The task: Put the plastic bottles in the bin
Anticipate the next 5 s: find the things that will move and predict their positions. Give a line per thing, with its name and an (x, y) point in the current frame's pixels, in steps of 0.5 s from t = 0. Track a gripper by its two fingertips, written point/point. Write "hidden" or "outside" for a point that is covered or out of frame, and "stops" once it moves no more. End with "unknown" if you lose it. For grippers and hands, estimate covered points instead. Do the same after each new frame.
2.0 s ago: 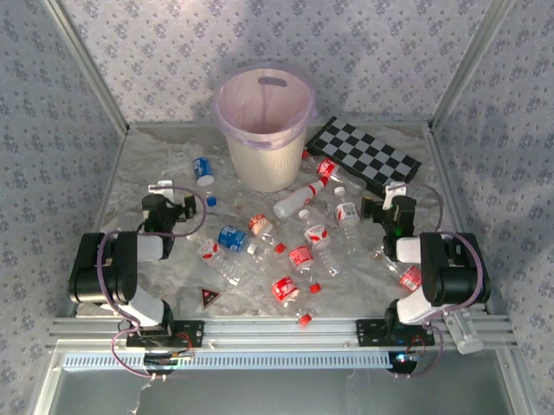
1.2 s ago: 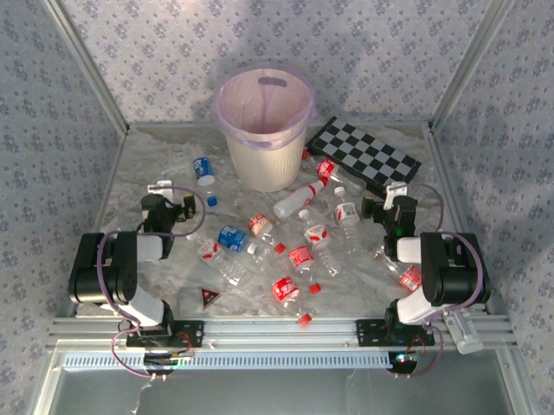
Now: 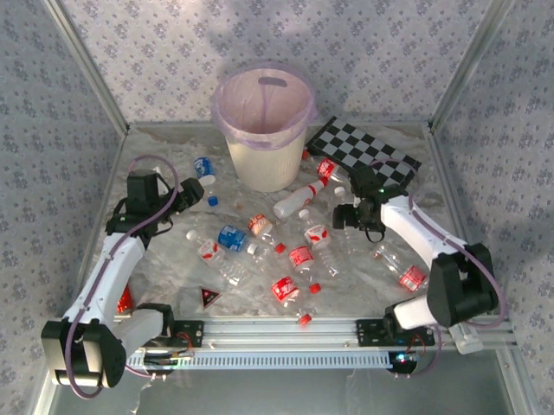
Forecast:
clear bottle with white cap and red-white label: (348, 219) (348, 219) (349, 206) (341, 150) (314, 92) (275, 97) hidden (262, 145) stops
blue-label bottle with blue cap: (204, 176) (204, 176) (204, 176) (204, 176) (204, 176) (204, 176) (204, 176) (204, 176) (203, 173) (199, 173) (193, 165)
robot's left gripper: (174, 201)/(197, 186) (174, 205)/(197, 190) (174, 209)/(198, 193) (175, 206)/(199, 192) (181, 206)/(205, 193) (175, 206)/(199, 193) (179, 195)/(203, 184) (183, 187)/(205, 177) (188, 184)/(210, 174) (191, 182)/(210, 174) (191, 178)/(204, 173)
robot's right gripper: (340, 222)/(367, 224) (338, 219)/(360, 220) (343, 214)/(359, 214) (350, 149)/(366, 150) (297, 78)/(312, 77) (262, 98)/(275, 94) (258, 112)/(281, 103) (308, 115)/(340, 106) (367, 214)/(396, 220) (377, 266)/(409, 278) (375, 258)/(408, 269)

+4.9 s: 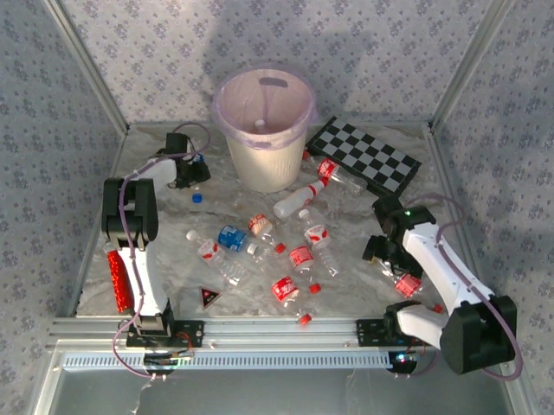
blue-label bottle with blue cap: (197, 171) (180, 140) (193, 85) (233, 67) (257, 83) (266, 106) (268, 129) hidden hidden hidden hidden
robot's left gripper: (191, 179)/(205, 174) (183, 165)/(197, 160) (162, 96)/(179, 92) (234, 83)/(249, 84) (248, 93)/(262, 93) (252, 106)/(268, 107) (248, 106)/(271, 107) (239, 104)/(264, 109) (217, 195)/(239, 192) (216, 201)/(236, 194) (216, 199)/(235, 193)
robot's right gripper: (375, 260)/(408, 271) (369, 238)/(400, 252) (362, 227)/(392, 242) (361, 223)/(390, 238) (361, 222)/(390, 237) (361, 223)/(390, 238) (361, 220)/(391, 232) (354, 190)/(383, 183) (345, 179)/(365, 166) (344, 185)/(361, 172) (346, 183)/(359, 173)

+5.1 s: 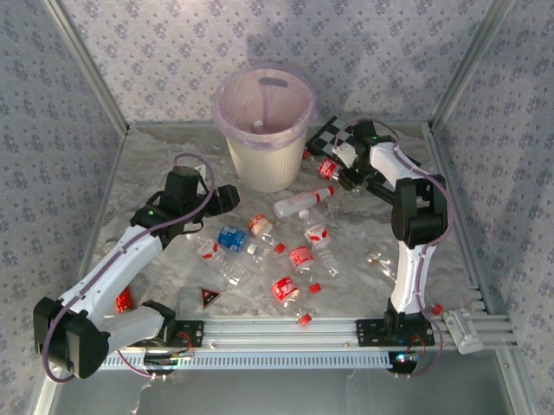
cola bottle with red cap: (335, 174) (340, 175) (345, 184) (345, 180) (357, 170) (363, 156) (331, 160) (320, 162) (285, 104) (266, 89) (257, 102)
robot's left gripper: (216, 199)/(235, 192) (215, 199)/(235, 192) (216, 197)/(235, 190) (215, 197)/(234, 190) (214, 197)/(234, 190) (213, 149)/(232, 141) (296, 140)/(321, 140) (310, 140)/(325, 140) (277, 91)/(291, 89) (232, 43)/(251, 42) (250, 89)/(266, 91)
robot's right gripper: (347, 183)/(357, 174) (352, 172)/(361, 166) (356, 193)/(377, 175) (357, 199)/(371, 183) (363, 186)/(373, 177) (375, 165)/(387, 162) (333, 183)/(342, 179) (325, 186)/(334, 180) (335, 190)/(366, 183) (369, 235)/(398, 254) (387, 241)/(405, 272)

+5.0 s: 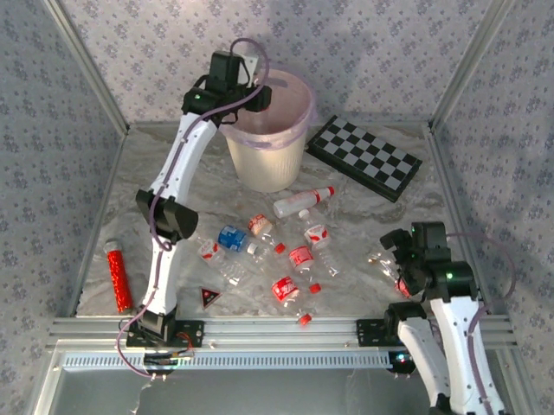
cola bottle with red cap: (257, 102) (261, 121) (271, 134) stops
cola bottle with red cap: (403, 280) (403, 280) (405, 278) (405, 262) (405, 223) (403, 213) (401, 217) (401, 217) (402, 196) (343, 182) (339, 181)
robot's left gripper: (250, 90)/(266, 92) (247, 101)/(273, 109) (244, 78)/(275, 91) (226, 96)/(259, 111) (223, 112)/(255, 121) (217, 110)/(250, 118) (210, 119)/(243, 127) (194, 132)/(228, 139) (216, 146)/(246, 153) (297, 166)/(320, 176) (318, 178)/(337, 188)
robot's right gripper: (388, 242)/(405, 272) (388, 247)/(392, 280) (385, 253)/(389, 285) (384, 240)/(390, 264) (376, 225)/(388, 245) (424, 203)/(430, 231) (419, 195)/(426, 224) (415, 204)/(421, 221) (416, 181)/(423, 191) (347, 158)/(357, 158) (333, 161)/(343, 161)

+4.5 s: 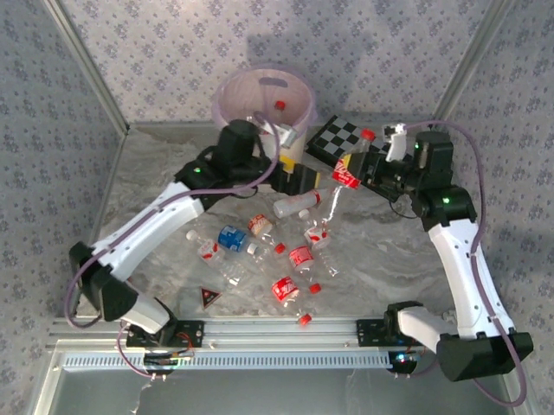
cola bottle with red cap: (343, 182) (339, 181) (335, 180) (317, 155) (275, 94) (260, 91) (264, 109) (262, 118) stops
robot's left gripper: (296, 165)/(319, 175) (318, 178)/(337, 187) (328, 185)/(340, 192) (324, 173)/(335, 179) (261, 69)/(275, 72) (254, 98)/(266, 103) (250, 112)/(271, 121) (253, 110)/(275, 119) (262, 110)/(276, 115) (269, 122)/(284, 127) (251, 84)/(279, 94)
robot's right gripper: (348, 157)/(358, 158) (334, 161)/(343, 161) (334, 159)/(343, 159) (346, 153)/(370, 156) (360, 187)/(385, 196) (364, 193)/(391, 203) (364, 199)/(391, 208) (361, 205)/(388, 214) (336, 239)/(359, 241) (328, 251)/(348, 251) (322, 261)/(350, 261)

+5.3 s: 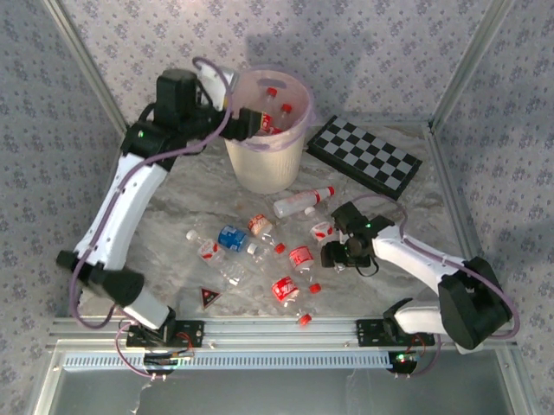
clear bottle with white cap and red-white label: (326, 239) (323, 220) (316, 204) (304, 198) (303, 196) (300, 189) (284, 155) (265, 110) (267, 86) (275, 110) (278, 122)
robot's left gripper: (229, 103)/(259, 113) (217, 166)/(243, 167) (271, 184)/(293, 184) (292, 194)/(312, 193) (298, 195)/(310, 194) (294, 185)/(305, 185) (282, 164)/(294, 164) (250, 104)/(262, 105) (260, 85)/(272, 87) (271, 116)/(281, 119) (263, 102)/(288, 111)
robot's right gripper: (327, 262)/(349, 261) (336, 250)/(353, 250) (318, 230)/(330, 228) (306, 225)/(318, 222) (305, 224)/(316, 222) (304, 226)/(327, 221) (336, 203)/(360, 206) (346, 200)/(368, 210) (351, 206)/(374, 216) (351, 211)/(374, 221) (344, 221)/(369, 229)

